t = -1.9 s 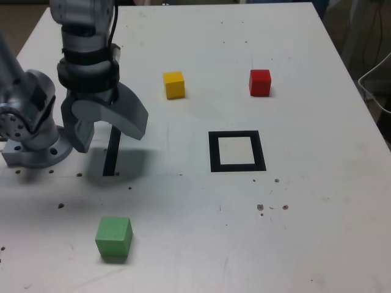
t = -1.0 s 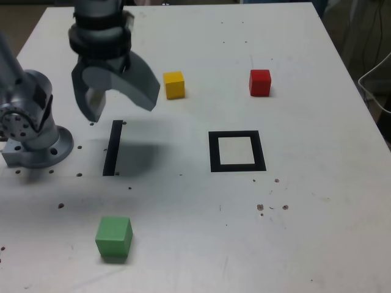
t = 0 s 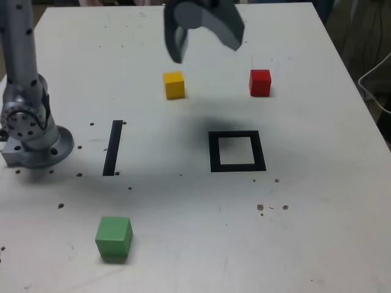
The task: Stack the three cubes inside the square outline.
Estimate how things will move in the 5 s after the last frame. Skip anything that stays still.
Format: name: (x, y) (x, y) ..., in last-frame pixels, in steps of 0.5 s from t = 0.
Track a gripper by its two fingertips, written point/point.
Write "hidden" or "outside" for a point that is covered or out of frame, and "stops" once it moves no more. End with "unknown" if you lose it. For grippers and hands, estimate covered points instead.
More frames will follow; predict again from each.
red cube: (260, 83) (260, 83) (260, 83) (260, 83) (260, 83) (260, 83) (258, 82) (257, 80) (253, 69) (236, 89) (236, 114)
gripper: (239, 65)/(186, 57) (271, 59)/(224, 51) (273, 75)/(230, 65) (278, 87)/(237, 77) (279, 89)/(242, 80) (275, 95)/(244, 87) (268, 94)/(244, 88) (258, 85)/(251, 84) (253, 77)/(245, 76) (236, 98)/(228, 97) (238, 124)/(228, 122)

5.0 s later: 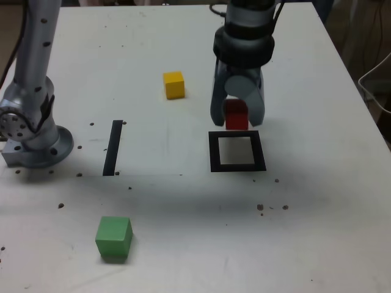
red cube: (236, 114) (236, 128) (233, 137) (233, 143) stops
gripper: (238, 124)/(228, 122) (237, 135)/(227, 134) (235, 145)/(226, 144) (260, 154)/(222, 149) (271, 149)/(219, 143) (264, 129)/(209, 123) (237, 117)/(183, 107) (212, 81)/(162, 74) (188, 72)/(141, 63) (188, 85)/(149, 76) (183, 96)/(156, 89)

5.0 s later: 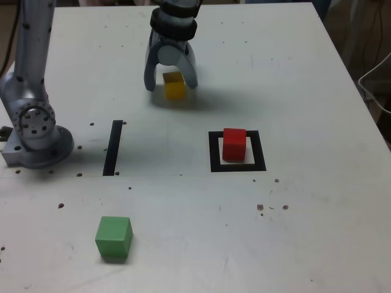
yellow cube: (174, 85) (171, 85) (173, 86) (177, 82) (191, 84) (210, 98) (227, 114) (235, 123) (235, 125) (233, 125) (236, 128)
gripper: (183, 96)/(156, 89) (173, 93)/(160, 90) (167, 90)/(163, 89) (173, 83)/(171, 82) (190, 88)/(187, 87) (205, 105)/(202, 104) (220, 119)/(216, 119) (227, 129)/(223, 128) (231, 130)/(225, 129) (245, 136)/(221, 131) (271, 138)/(218, 127)

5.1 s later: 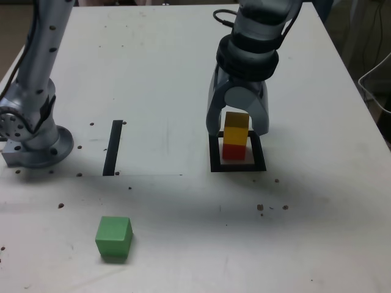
green cube: (114, 237) (114, 237) (114, 237) (114, 237) (114, 237) (114, 237) (114, 237) (116, 236) (121, 218) (126, 194) (149, 155)
gripper: (269, 138)/(217, 127) (263, 122)/(208, 111) (217, 134)/(157, 117) (167, 175)/(102, 155) (134, 204)/(66, 184) (143, 240)/(75, 227) (132, 252)/(82, 241) (135, 252)/(102, 246) (128, 235)/(116, 233) (123, 219)/(111, 216) (150, 154)/(139, 151)

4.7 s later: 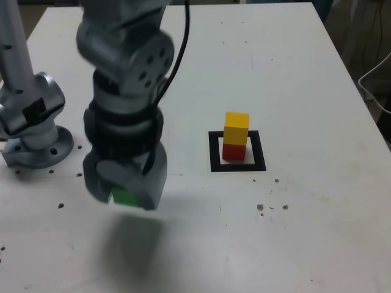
green cube: (128, 185) (163, 135) (198, 96) (225, 97) (232, 100) (235, 107) (237, 110) stops
gripper: (130, 199)/(119, 195) (166, 130)/(154, 126) (204, 106)/(193, 104) (225, 110)/(215, 107) (232, 111)/(222, 109) (242, 122)/(225, 118) (276, 129)/(221, 115) (276, 125)/(220, 111) (269, 121)/(211, 107) (234, 94)/(174, 83) (183, 113)/(129, 104)

